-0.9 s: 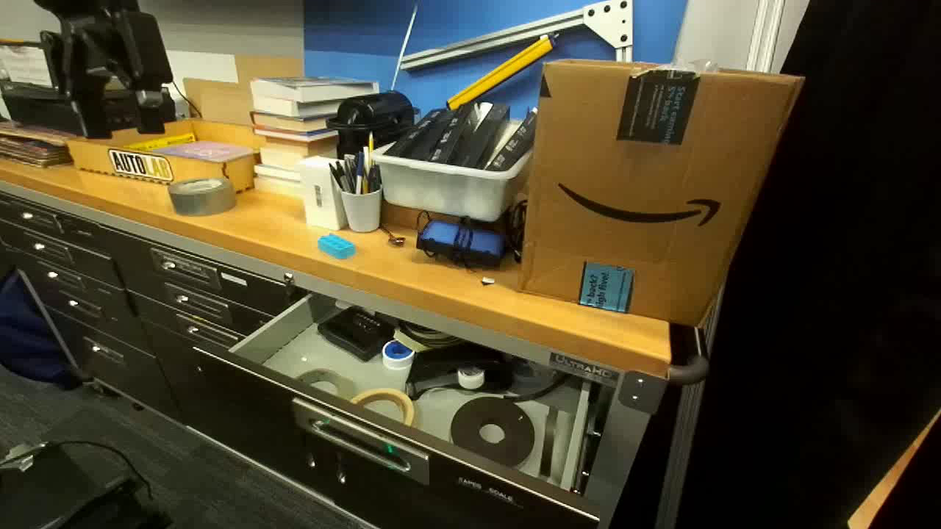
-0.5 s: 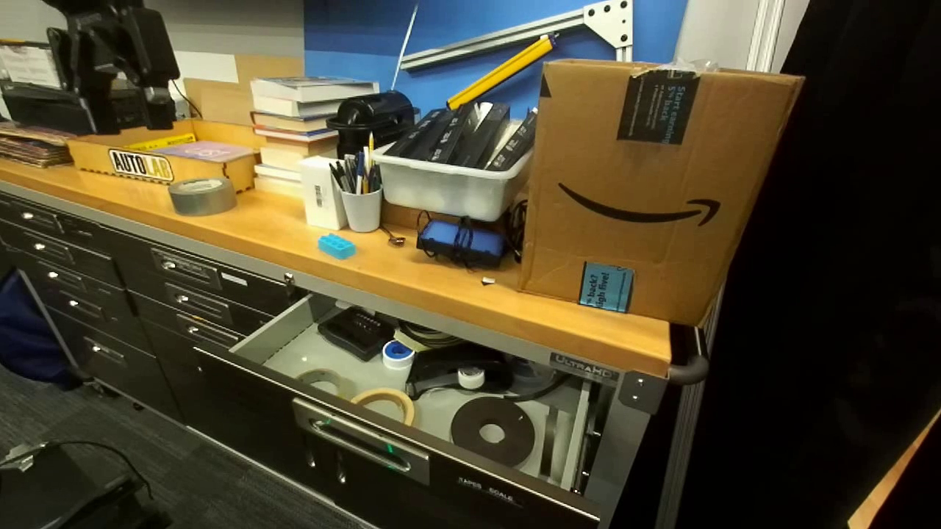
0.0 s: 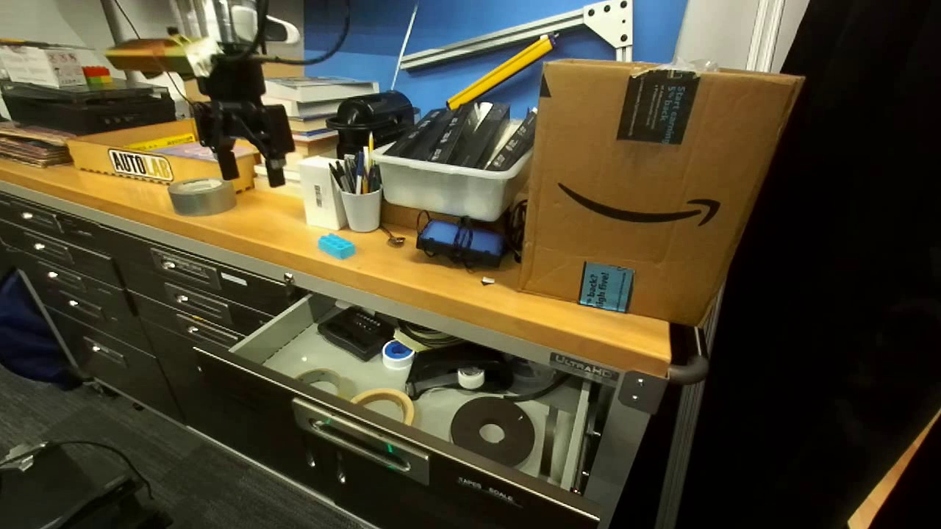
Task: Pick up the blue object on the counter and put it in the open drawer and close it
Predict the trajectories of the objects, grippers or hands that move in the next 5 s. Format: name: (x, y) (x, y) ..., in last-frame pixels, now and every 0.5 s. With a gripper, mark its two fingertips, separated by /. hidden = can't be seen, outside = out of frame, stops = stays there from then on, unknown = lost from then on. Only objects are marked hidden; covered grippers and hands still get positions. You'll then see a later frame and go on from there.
blue toy block: (337, 245) (337, 245) (337, 245) (338, 247) (331, 266) (323, 330) (346, 359) (341, 359) (341, 359) hidden hidden
black drawer with metal handle: (409, 403) (409, 403) (409, 403) (409, 403) (409, 403) (409, 403) (409, 403) (409, 403) (409, 403) (429, 385) (446, 362)
gripper: (278, 184)/(235, 179) (332, 231)/(294, 220) (350, 251)/(316, 237) (352, 254)/(330, 243) (345, 277)/(326, 263) (331, 349)/(319, 325) (325, 367)/(314, 332) (262, 407)/(243, 366) (239, 482)/(222, 435) (290, 462)/(281, 418) (364, 430)/(365, 391)

